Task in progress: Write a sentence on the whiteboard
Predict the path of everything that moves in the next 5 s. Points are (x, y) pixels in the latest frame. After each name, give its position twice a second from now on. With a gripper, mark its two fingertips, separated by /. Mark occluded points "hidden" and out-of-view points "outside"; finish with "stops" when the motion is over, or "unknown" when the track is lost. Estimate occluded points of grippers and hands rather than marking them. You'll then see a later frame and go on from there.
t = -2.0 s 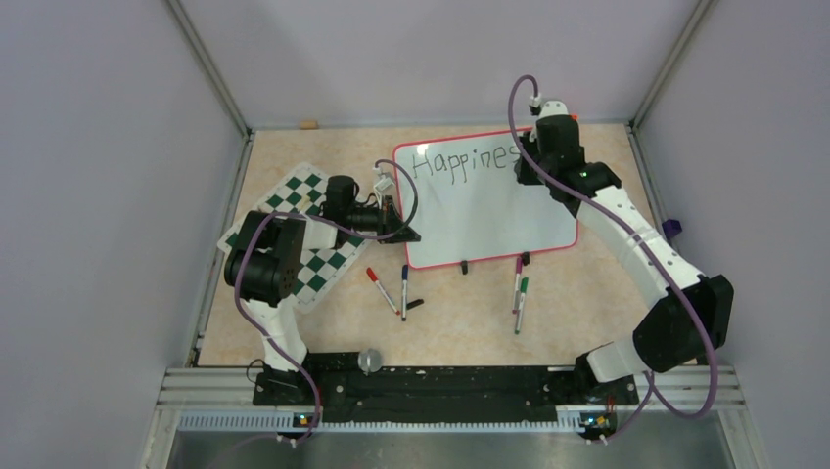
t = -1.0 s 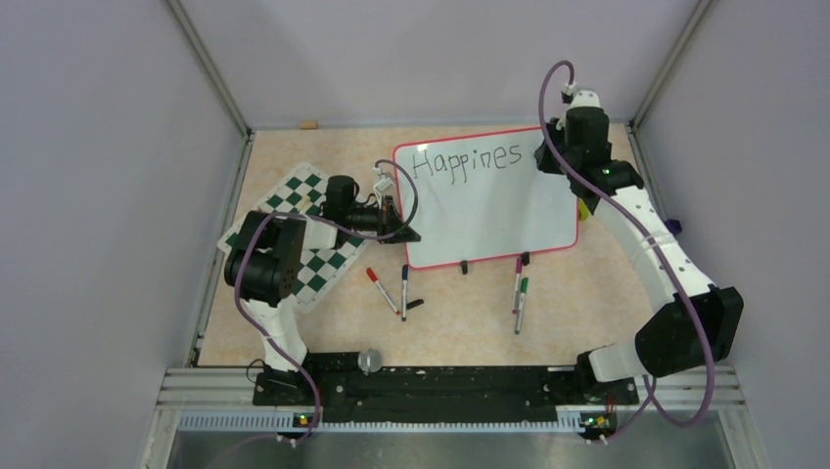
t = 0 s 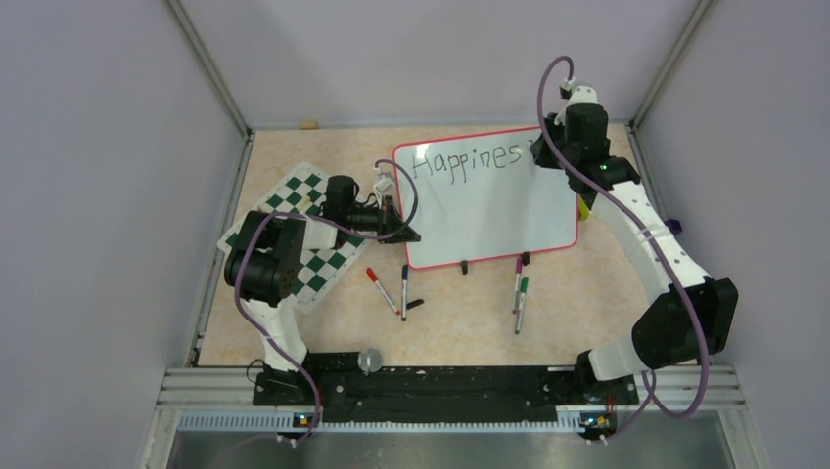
robot's right gripper: (535, 147)/(538, 147) (533, 154)/(536, 154) (542, 156)/(544, 156) (537, 163)/(539, 163) (537, 163)/(539, 164) (531, 180)/(533, 180) (516, 182)/(519, 182) (459, 196)/(462, 195) (477, 191)/(480, 190) stops

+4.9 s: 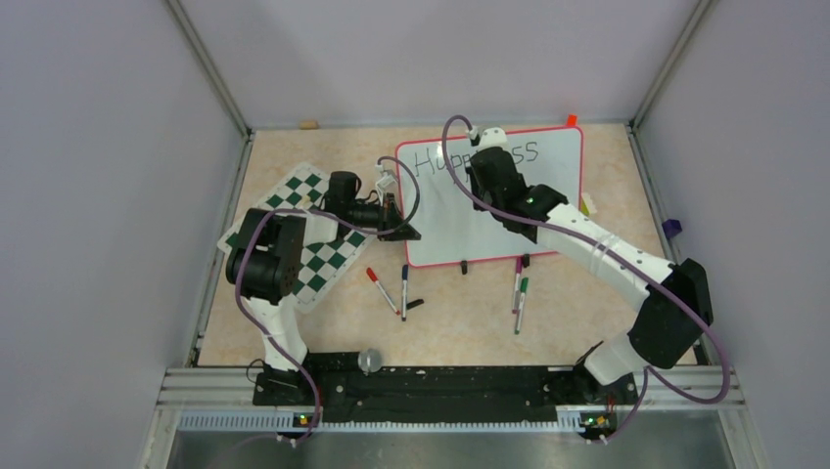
robot's right gripper: (480, 189)/(482, 188) (483, 189)/(485, 188) (483, 194)/(486, 194) (482, 196)/(485, 196) (482, 202)/(485, 201) (485, 198)/(488, 198) (490, 192)/(492, 192) (491, 199)/(494, 199) (491, 199)/(494, 199) (498, 186)/(501, 185) (499, 196)/(501, 196)

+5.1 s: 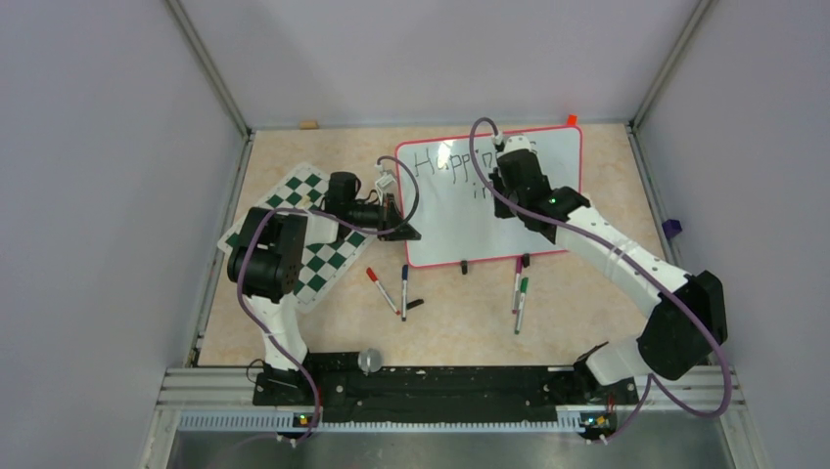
robot's right gripper: (499, 201)/(502, 200) (503, 188)/(506, 187) (462, 227)/(464, 226) (470, 216)/(473, 215) (430, 212)/(433, 211) (431, 239)/(434, 238) (433, 238)/(436, 237) (436, 233)/(438, 232) (433, 231)/(436, 230) (429, 236)/(431, 235) (435, 240)/(437, 239)

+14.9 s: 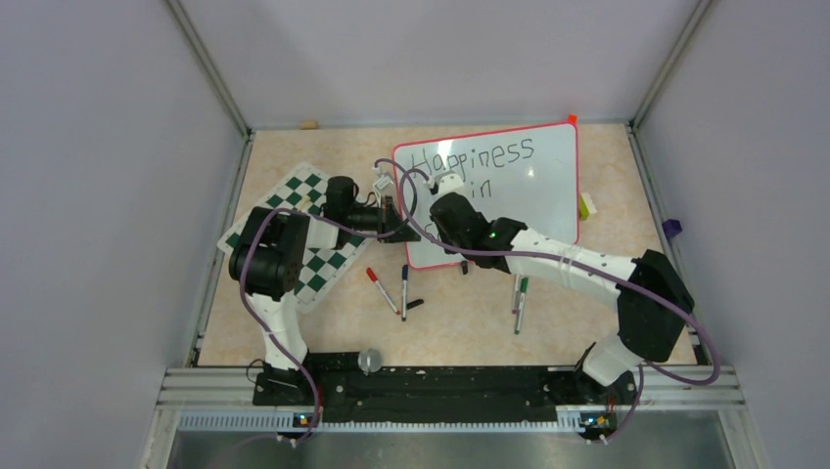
robot's right gripper: (448, 233)/(451, 232) (449, 232)/(452, 231) (450, 226)/(452, 225) (461, 214)/(463, 214) (464, 223)/(467, 222) (464, 225)/(467, 225) (469, 238)/(471, 237) (471, 247)/(473, 246) (464, 226)/(466, 226) stops

